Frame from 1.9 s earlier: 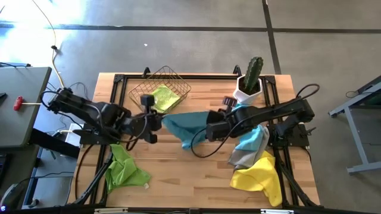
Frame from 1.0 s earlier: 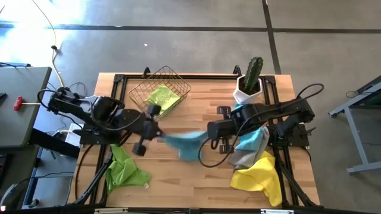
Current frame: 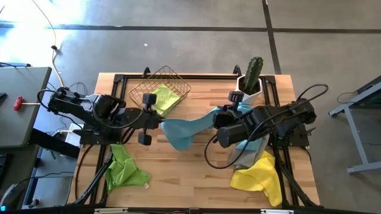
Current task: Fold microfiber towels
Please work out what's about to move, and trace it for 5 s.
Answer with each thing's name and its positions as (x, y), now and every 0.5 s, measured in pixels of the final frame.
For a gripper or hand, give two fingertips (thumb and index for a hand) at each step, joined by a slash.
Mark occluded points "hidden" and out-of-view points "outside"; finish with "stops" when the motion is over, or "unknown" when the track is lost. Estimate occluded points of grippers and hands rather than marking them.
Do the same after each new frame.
blue microfiber towel: (187, 128) (193, 112) (194, 114) (193, 141) (192, 159) (193, 157) (193, 155) (193, 153) (193, 151) (192, 149) (192, 147)
robot's left gripper: (165, 118)/(165, 118) (165, 98)/(165, 98) (169, 100)/(169, 100) (165, 164)/(165, 164) (158, 191)/(158, 191) (165, 164)/(165, 164) (171, 154)/(171, 155) (174, 147)/(174, 147) (170, 141)/(170, 141) (174, 132)/(174, 132) (172, 128)/(172, 129)
robot's right gripper: (218, 107)/(218, 107) (220, 90)/(220, 90) (219, 103)/(219, 103) (220, 158)/(220, 158) (219, 185)/(219, 185) (219, 167)/(219, 167) (222, 159)/(222, 159) (222, 152)/(222, 152) (218, 147)/(218, 147) (220, 138)/(220, 138) (219, 135)/(219, 134)

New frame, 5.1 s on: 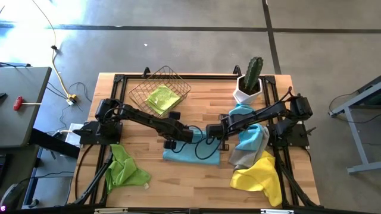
blue microfiber towel: (192, 147) (192, 147) (192, 147) (191, 147) (191, 148) (189, 148) (188, 148) (186, 151) (186, 152) stops
robot's left gripper: (173, 128)/(173, 128) (175, 120)/(174, 126) (178, 148)/(176, 152) (174, 153)/(173, 156) (170, 153)/(169, 156) (165, 144)/(164, 146) (163, 145)/(163, 146) (163, 157)/(163, 158) (165, 157)/(165, 159) (169, 159)/(169, 160) (169, 159)/(169, 161)
robot's right gripper: (219, 135)/(219, 134) (220, 137)/(220, 132) (213, 150)/(213, 144) (213, 150)/(215, 145) (215, 147)/(218, 143) (226, 142)/(229, 138) (218, 149)/(221, 145) (213, 152)/(216, 149) (210, 147)/(215, 144) (207, 150)/(212, 147) (207, 150)/(209, 148)

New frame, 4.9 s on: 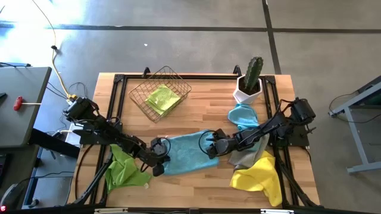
blue microfiber towel: (189, 153) (190, 155) (204, 153) (202, 155) (195, 157) (191, 157) (189, 157) stops
robot's left gripper: (169, 159)/(169, 161) (170, 166)/(170, 167) (169, 177)/(169, 179) (167, 181)/(166, 182) (168, 175)/(167, 177) (171, 165)/(171, 167) (173, 157)/(173, 159) (175, 158)/(175, 159) (173, 163)/(173, 165) (170, 169)/(170, 171) (170, 171)/(170, 173)
robot's right gripper: (207, 150)/(209, 148) (210, 150)/(210, 150) (223, 144)/(223, 144) (211, 146)/(211, 146) (197, 153)/(197, 153) (192, 154)/(193, 153) (187, 153)/(189, 152) (182, 156)/(186, 152) (189, 148)/(193, 143) (208, 142)/(210, 136) (201, 149)/(203, 143)

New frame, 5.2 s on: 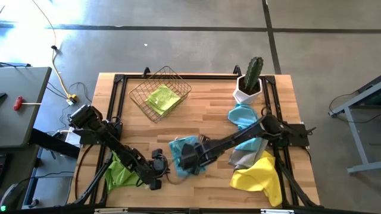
blue microfiber towel: (187, 156) (187, 156) (187, 156) (185, 158) (183, 166) (183, 166) (183, 166) (183, 166) (183, 166) (182, 163) (181, 158)
hand on the left: outside outside outside outside outside outside outside outside (360, 169)/(352, 173) (330, 87)/(320, 91) outside
robot's left gripper: (170, 171)/(170, 172) (174, 170)/(174, 172) (183, 148)/(183, 149) (176, 150)/(176, 152) (175, 163)/(175, 165) (166, 177)/(164, 184) (166, 179)/(163, 188) (166, 182)/(163, 190) stops
robot's right gripper: (193, 157)/(195, 152) (190, 164)/(193, 159) (187, 157)/(189, 152) (187, 157)/(189, 151) (194, 167)/(195, 161) (195, 171)/(195, 164) (186, 188)/(185, 181) (186, 192)/(185, 184) (186, 190)/(185, 181) (184, 182)/(184, 174) (181, 173)/(181, 167)

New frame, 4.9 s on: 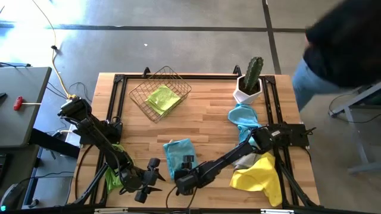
blue microfiber towel: (181, 159) (182, 155) (177, 140) (163, 120) (155, 110) (158, 100) (155, 99) (151, 96) (154, 97) (157, 98) (159, 99)
robot's left gripper: (165, 182)/(162, 190) (161, 190)/(158, 199) (160, 191)/(156, 199) (150, 190)/(144, 199) (150, 184)/(144, 193) (150, 182)/(146, 191) (150, 181)/(146, 190) stops
robot's right gripper: (181, 174)/(182, 167) (183, 168)/(183, 167) (179, 140)/(179, 139) (161, 117)/(161, 117) (160, 99)/(160, 99) (161, 89)/(161, 89) (157, 89)/(157, 89) (154, 92)/(154, 92) (152, 95)/(152, 95) (159, 93)/(159, 93) (161, 91)/(163, 88)

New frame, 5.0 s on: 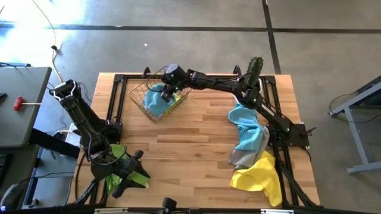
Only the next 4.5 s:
yellow microfiber towel: (260, 178) (260, 178) (260, 178) (260, 178) (260, 178) (260, 178) (253, 184) (191, 163) (188, 143) (189, 148)
robot's left gripper: (150, 179)/(146, 188) (150, 176)/(147, 186) (151, 169)/(148, 178) (155, 163)/(153, 172) (155, 162)/(154, 171) (156, 161)/(154, 170) (156, 161)/(154, 170) (156, 161)/(154, 170) (156, 163)/(155, 172) (163, 160)/(162, 169)
robot's right gripper: (161, 92)/(162, 89) (167, 86)/(170, 82) (191, 113)/(192, 107) (212, 146)/(212, 139) (247, 170)/(250, 164) (251, 171)/(253, 168) (237, 178)/(237, 178) (195, 147)/(195, 147) (190, 147)/(190, 145) (199, 164)/(200, 156)

